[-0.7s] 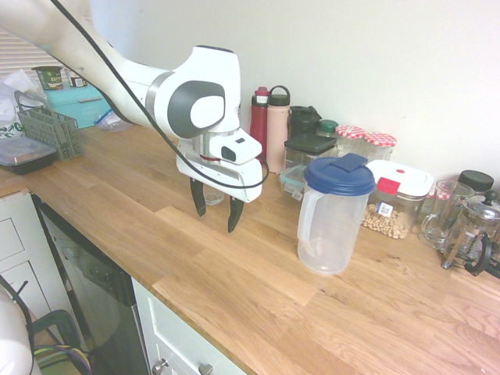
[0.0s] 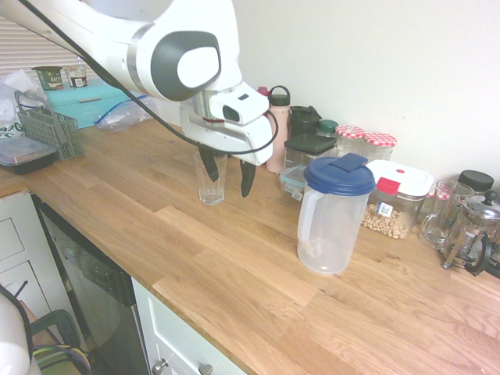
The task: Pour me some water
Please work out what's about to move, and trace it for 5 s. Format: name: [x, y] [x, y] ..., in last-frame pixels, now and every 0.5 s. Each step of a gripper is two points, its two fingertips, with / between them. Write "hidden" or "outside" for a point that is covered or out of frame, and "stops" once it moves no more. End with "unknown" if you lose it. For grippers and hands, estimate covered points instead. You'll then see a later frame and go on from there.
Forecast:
clear pitcher with blue lid: [334, 213] [334, 213] [334, 213] [334, 213] [334, 212] [335, 211] [328, 203] [296, 176] [265, 148] [248, 143] [244, 153]
gripper: [247, 185]/[218, 171] [268, 188]/[233, 170] [310, 198]/[267, 180] [329, 215]/[289, 199] [334, 218]/[301, 203] [323, 214]/[305, 206] [316, 210]/[313, 208] [300, 178]/[296, 177] [257, 133]/[253, 133] [256, 124]/[253, 124] [247, 130]/[244, 131]

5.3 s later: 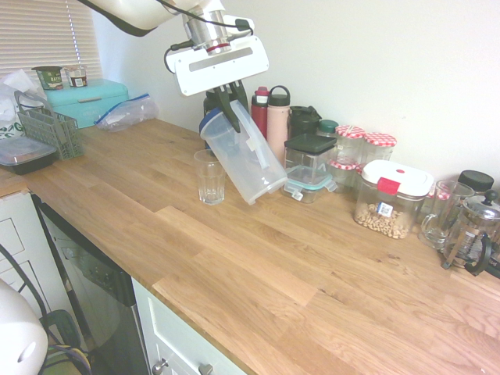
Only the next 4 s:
clear pitcher with blue lid: [242, 153] [247, 154] [253, 143] [259, 132] [270, 127] [294, 139] [317, 153] [334, 177] [342, 199]
gripper: [244, 122]/[241, 124] [244, 120]/[241, 121] [242, 113]/[240, 114] [251, 93]/[247, 94] [275, 101]/[271, 102] [295, 133]/[292, 133] [305, 146]/[302, 145] [317, 169]/[314, 168] [323, 198]/[320, 196]

